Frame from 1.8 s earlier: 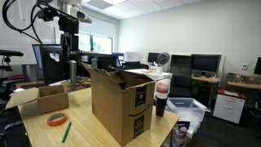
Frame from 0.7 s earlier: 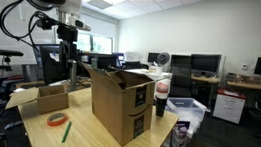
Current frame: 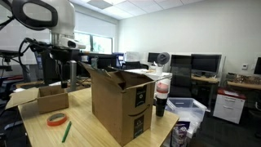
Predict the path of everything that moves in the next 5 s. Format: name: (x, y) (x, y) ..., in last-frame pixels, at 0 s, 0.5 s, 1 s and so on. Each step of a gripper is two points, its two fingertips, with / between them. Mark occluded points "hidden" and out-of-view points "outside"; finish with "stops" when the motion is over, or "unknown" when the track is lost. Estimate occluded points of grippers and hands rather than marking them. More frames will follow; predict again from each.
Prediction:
gripper: (64, 88)/(60, 82) (62, 97)/(58, 91) (65, 100)/(62, 95) (65, 100)/(62, 95) (65, 104)/(63, 99) (60, 114)/(59, 107) (56, 119)/(56, 112) (56, 124)/(57, 115) (54, 129)/(55, 120) (52, 131)/(53, 125) (52, 129)/(52, 127)

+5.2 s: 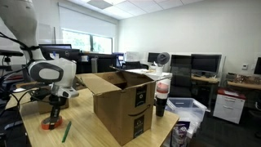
orange tape roll: (52, 122) (44, 121) (45, 113) (49, 103) (51, 94) (49, 88) (46, 85) (45, 85) (44, 86) (44, 87) (46, 90)
gripper: (51, 128)/(51, 127) (42, 128)/(42, 127) (44, 119)/(44, 118) (49, 108)/(49, 107) (52, 98)/(52, 98) (52, 90)/(52, 90) (50, 88)/(49, 88) (50, 87)/(49, 87) (49, 88)/(48, 87) (50, 89)/(49, 89) (52, 92)/(51, 92)

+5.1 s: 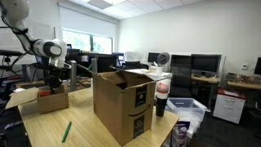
orange tape roll: (46, 91) (49, 94) (51, 97) (51, 98) hidden hidden hidden hidden hidden hidden hidden
gripper: (52, 93)/(51, 93) (56, 97)/(55, 97) (58, 99)/(57, 99) (58, 101)/(57, 101) (59, 101)/(56, 100) (65, 95)/(58, 93) (69, 89)/(62, 87) (70, 93)/(64, 89) (68, 99)/(64, 94) (61, 105)/(56, 98) (56, 102)/(48, 95)

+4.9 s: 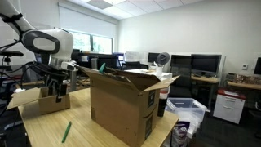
large cardboard box: (126, 105) (126, 105) (126, 105) (126, 105) (126, 105) (126, 105) (126, 104) (127, 104) (130, 104) stops
gripper: (58, 102)/(50, 96) (61, 102)/(48, 97) (71, 98)/(57, 96) (77, 95)/(63, 94) (81, 95)/(67, 95) (85, 97)/(72, 98) (86, 93)/(73, 96) (91, 92)/(79, 96) (96, 92)/(85, 96) (99, 93)/(88, 97) (88, 97)/(77, 99)

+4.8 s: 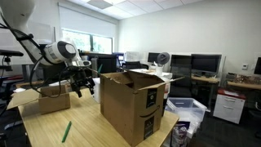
gripper: (92, 94)/(81, 97) (81, 103)/(69, 104) (77, 105)/(65, 104) (79, 109)/(65, 109) (76, 121)/(61, 119) (71, 128)/(55, 126) (72, 129)/(55, 127) (72, 128)/(56, 127) (73, 131)/(55, 130) (72, 134)/(59, 133) (69, 133)/(64, 133)

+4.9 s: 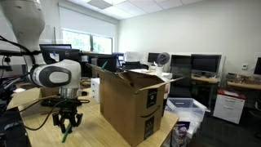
green pen: (67, 132) (65, 133) (63, 133) (59, 130) (59, 118) (60, 106) (61, 96) (57, 92) (55, 89) stops
gripper: (70, 133)/(63, 133) (68, 133)/(65, 133) (64, 135)/(61, 134) (62, 131)/(58, 130) (64, 118)/(60, 117) (62, 107)/(59, 107) (63, 98)/(59, 98) (59, 93)/(56, 93) (55, 89)/(52, 89) (55, 89)/(51, 89) (57, 93)/(53, 93)

